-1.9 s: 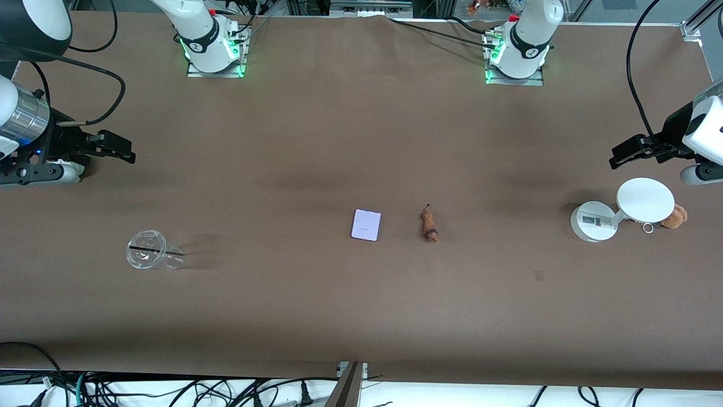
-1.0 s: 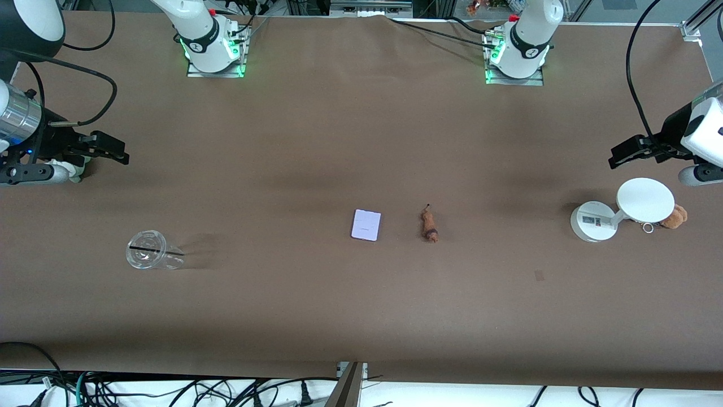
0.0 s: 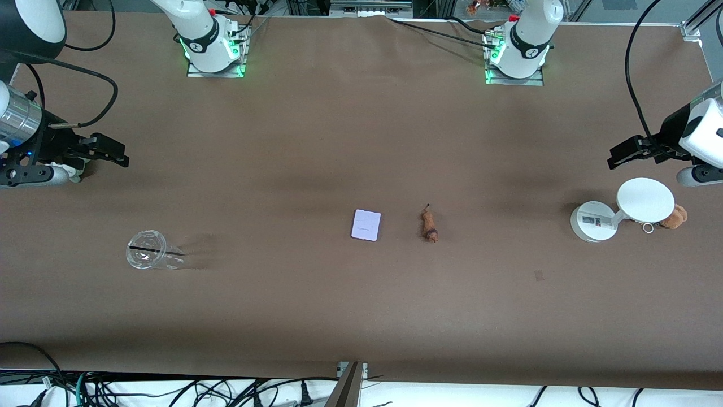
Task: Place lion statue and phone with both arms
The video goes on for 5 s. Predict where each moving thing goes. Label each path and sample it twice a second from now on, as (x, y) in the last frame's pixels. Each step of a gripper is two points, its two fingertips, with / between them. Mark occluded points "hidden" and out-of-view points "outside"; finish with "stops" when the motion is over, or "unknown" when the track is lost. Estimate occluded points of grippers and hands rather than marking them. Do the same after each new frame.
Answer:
brown lion statue: (429, 225) (429, 225) (429, 225) (429, 225) hidden hidden hidden hidden (545, 234) (560, 228) (562, 226)
robot's left gripper: (610, 165)/(653, 159) (597, 165)/(640, 160) (525, 187)/(564, 182) (431, 220)/(464, 216) (414, 229)/(445, 227) (411, 231)/(440, 228) (421, 233)/(433, 232) (493, 246)/(506, 245) (541, 236)/(554, 235) (558, 231)/(570, 230) (557, 229)/(569, 228)
robot's right gripper: (85, 166)/(126, 164) (86, 166)/(127, 163) (118, 185)/(157, 182) (181, 207)/(218, 205) (173, 211)/(210, 208) (170, 207)/(207, 205) (144, 199)/(183, 195) (143, 199)/(182, 196) (213, 211)/(249, 213) (275, 221)/(305, 233) (324, 214)/(350, 229)

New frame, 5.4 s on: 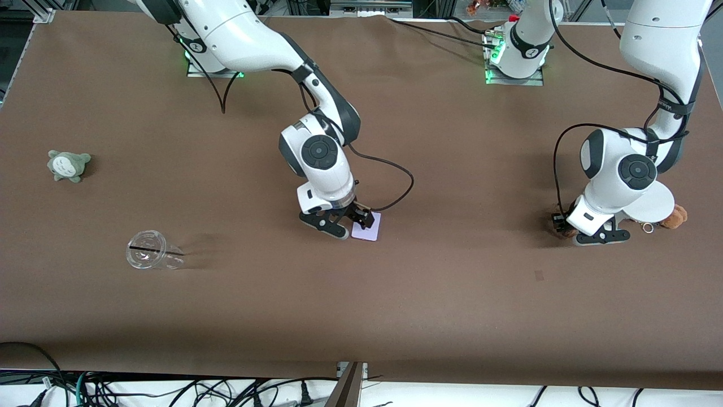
lavender folded phone: (366, 225) (366, 225) (366, 225) (366, 225) (364, 226) (339, 236) (310, 245) (274, 251) (241, 257) (228, 258) (228, 258)
robot's left gripper: (559, 229)/(571, 228) (549, 232)/(580, 229) (540, 235)/(575, 231) (590, 204)/(631, 195) (631, 170)/(677, 164) (625, 171)/(670, 165) stops
robot's right gripper: (336, 214)/(363, 226) (344, 216)/(372, 225) (351, 220)/(378, 228) (354, 219)/(381, 227) (356, 221)/(380, 228) (345, 228)/(369, 233) (281, 248)/(309, 250) (240, 254)/(267, 252) (225, 256)/(251, 254) (213, 257)/(239, 255) (202, 257)/(234, 254)

